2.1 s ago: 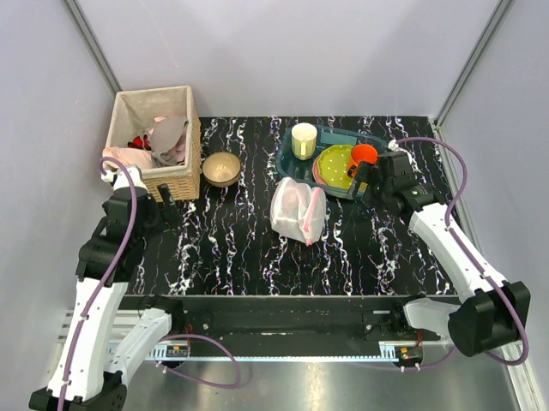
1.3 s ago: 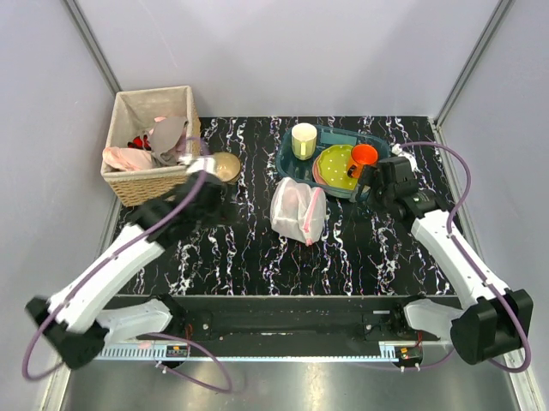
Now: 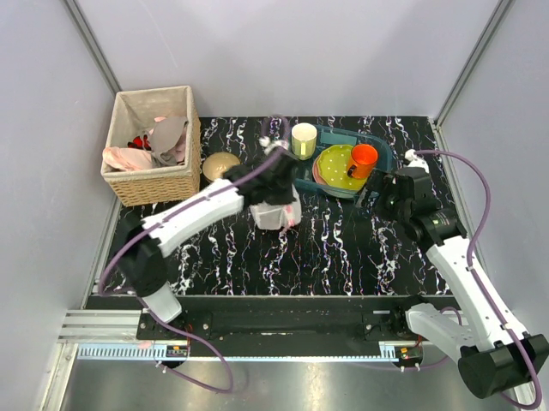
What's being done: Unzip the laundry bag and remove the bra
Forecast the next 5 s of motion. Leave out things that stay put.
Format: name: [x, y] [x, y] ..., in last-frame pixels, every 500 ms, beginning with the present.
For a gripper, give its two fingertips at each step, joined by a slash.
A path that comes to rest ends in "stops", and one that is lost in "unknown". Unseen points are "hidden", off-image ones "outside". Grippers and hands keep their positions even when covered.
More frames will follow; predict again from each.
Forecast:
white mesh laundry bag with pink zipper: [276, 206] [271, 206] [275, 208] [277, 207] [277, 208] [276, 209] [278, 209] [281, 213] [286, 221] [294, 224] [296, 225]
robot's left gripper: [291, 199]/[291, 199] [284, 192]/[284, 192] [288, 195]/[288, 195] [291, 196]/[291, 196] [290, 196]/[290, 196] [289, 197]/[289, 197] [289, 198]/[289, 198] [288, 200]/[288, 200] [293, 202]/[293, 202] [286, 201]/[311, 200] [288, 217]/[307, 213]
robot's right gripper: [356, 197]/[383, 207] [320, 210]/[337, 219] [292, 225]/[300, 228] [285, 221]/[296, 225] [287, 219]/[297, 222] [290, 221]/[295, 223] [293, 225]/[295, 226] [300, 229]/[300, 229] [315, 246]/[315, 246] [311, 235]/[311, 235] [309, 236]/[309, 236]

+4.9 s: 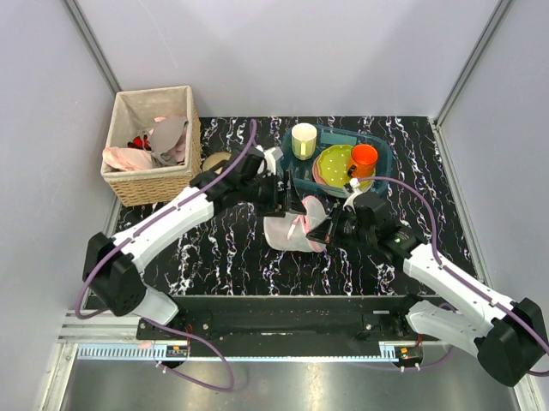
white mesh laundry bag with pink zipper: [296, 225] [297, 226] [298, 223] [298, 230] [299, 242] [298, 244] [301, 246] [300, 243] [295, 232] [291, 223] [289, 227]
robot's left gripper: [286, 215]/[306, 212] [307, 217]/[311, 216] [305, 207]/[305, 207] [284, 188]/[284, 188] [280, 184]/[294, 179] [271, 243]/[295, 234] [278, 254]/[299, 237] [296, 246]/[296, 245] [296, 214]/[296, 214] [296, 224]/[296, 224] [295, 232]/[295, 232]
robot's right gripper: [309, 236]/[309, 236] [309, 238]/[309, 238] [318, 254]/[318, 254] [321, 257]/[321, 257] [321, 243]/[321, 243] [318, 246]/[318, 246] [319, 251]/[319, 251] [322, 257]/[322, 257] [336, 266]/[336, 266] [324, 256]/[335, 258] [309, 234]/[331, 242]

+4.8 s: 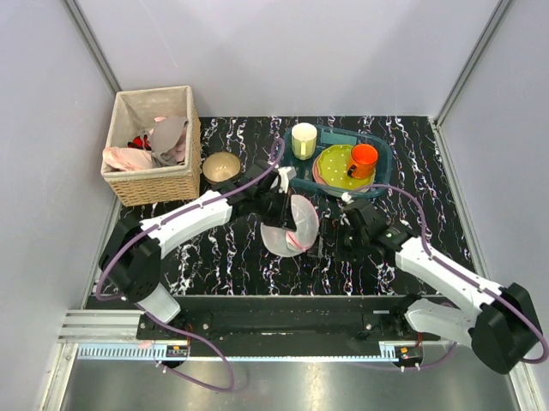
white mesh laundry bag with pink zipper: [290, 226] [289, 227] [287, 229] [287, 225] [277, 227] [281, 229] [294, 229] [308, 229] [314, 230] stops
robot's left gripper: [296, 229]/[296, 229] [293, 230]/[293, 230] [289, 231]/[289, 231] [289, 228]/[289, 228] [282, 222]/[282, 222] [286, 225]/[286, 225] [286, 228]/[286, 228] [266, 232]/[287, 227] [273, 249]/[291, 235] [298, 236]/[300, 235] [302, 227]/[302, 227]
robot's right gripper: [310, 254]/[335, 258] [315, 229]/[332, 241] [310, 230]/[314, 234] [322, 224]/[323, 225] [309, 226]/[321, 240] [301, 214]/[306, 227] [309, 222]/[309, 222] [325, 225]/[325, 225] [330, 230]/[330, 230] [329, 231]/[329, 231] [333, 230]/[342, 239]

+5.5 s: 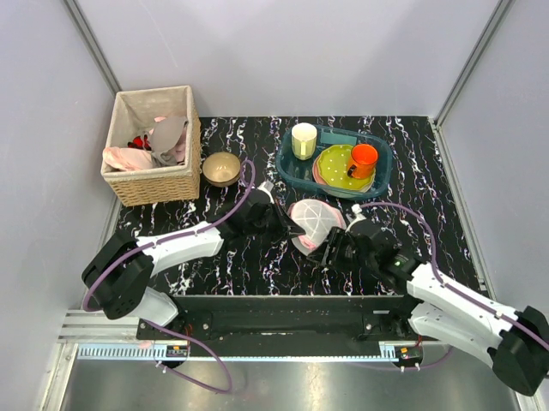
white mesh laundry bag with pink zipper: [316, 228] [314, 230] [314, 234] [316, 237] [317, 237] [317, 237] [320, 237] [329, 236] [330, 236] [331, 236] [321, 235]
robot's left gripper: [304, 232]/[304, 232] [305, 233]/[305, 233] [305, 235]/[305, 235] [307, 239]/[307, 239] [306, 240]/[306, 240] [305, 241]/[305, 241] [302, 231]/[302, 231] [296, 222]/[318, 215] [305, 241]/[325, 235] [316, 245]/[316, 245] [298, 228]/[298, 228]
robot's right gripper: [309, 257]/[320, 262] [300, 246]/[310, 250] [307, 247]/[309, 248] [310, 252]/[313, 253] [312, 255]/[314, 256] [317, 258]/[317, 258] [331, 268]/[331, 268] [329, 267]/[329, 267] [325, 265]/[325, 265] [326, 264]/[326, 264] [330, 267]/[330, 267]

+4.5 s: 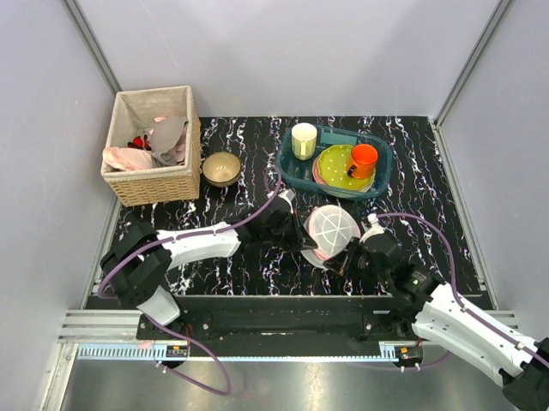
white mesh laundry bag with pink zipper: [331, 236] [321, 235] [312, 233] [306, 233] [305, 236] [305, 236] [308, 236] [314, 238] [315, 237] [312, 239] [309, 242]
robot's left gripper: [316, 245]/[316, 245] [298, 228]/[298, 228] [292, 222]/[292, 222] [287, 221]/[287, 221] [295, 245]/[297, 245] [274, 229]/[289, 223] [276, 233]/[287, 228] [292, 242]/[292, 242] [294, 242]/[294, 242] [288, 245]/[288, 245] [286, 246]/[286, 246]
robot's right gripper: [326, 264]/[326, 264] [330, 267]/[330, 267] [334, 258]/[334, 258] [332, 262]/[348, 266] [319, 233]/[342, 238] [316, 238]/[338, 243] [319, 236]/[341, 240] [296, 222]/[321, 224] [294, 228]/[317, 227] [333, 225]/[334, 225] [305, 225]/[332, 224]

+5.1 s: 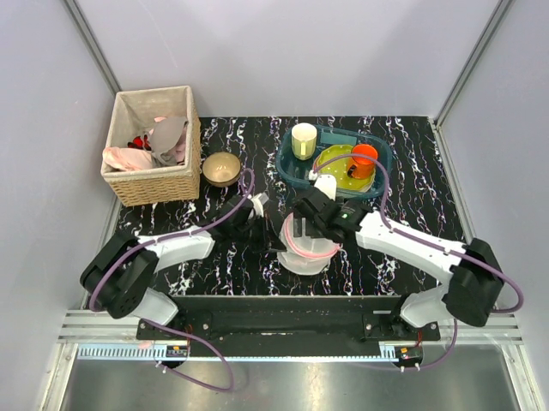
black bra: hidden hidden [308, 244] [308, 244] [307, 244] [305, 244] [303, 245] [303, 245] [303, 245] [301, 241] [290, 218]
robot's left gripper: [286, 249]/[286, 249] [286, 252]/[286, 252] [283, 253]/[283, 253] [280, 256]/[280, 256] [282, 254]/[282, 254] [271, 254]/[283, 253] [280, 222]/[308, 227] [285, 241]/[309, 247] [298, 241]/[313, 244] [302, 229]/[302, 229] [278, 193]/[278, 193]
robot's right gripper: [299, 228]/[326, 226] [317, 229]/[317, 229] [353, 234]/[372, 239] [340, 223]/[366, 229] [321, 240]/[352, 239] [350, 240]/[350, 240] [346, 237]/[346, 237] [345, 238]/[345, 238] [345, 238]/[345, 238] [347, 242]/[347, 242] [345, 247]/[345, 247]

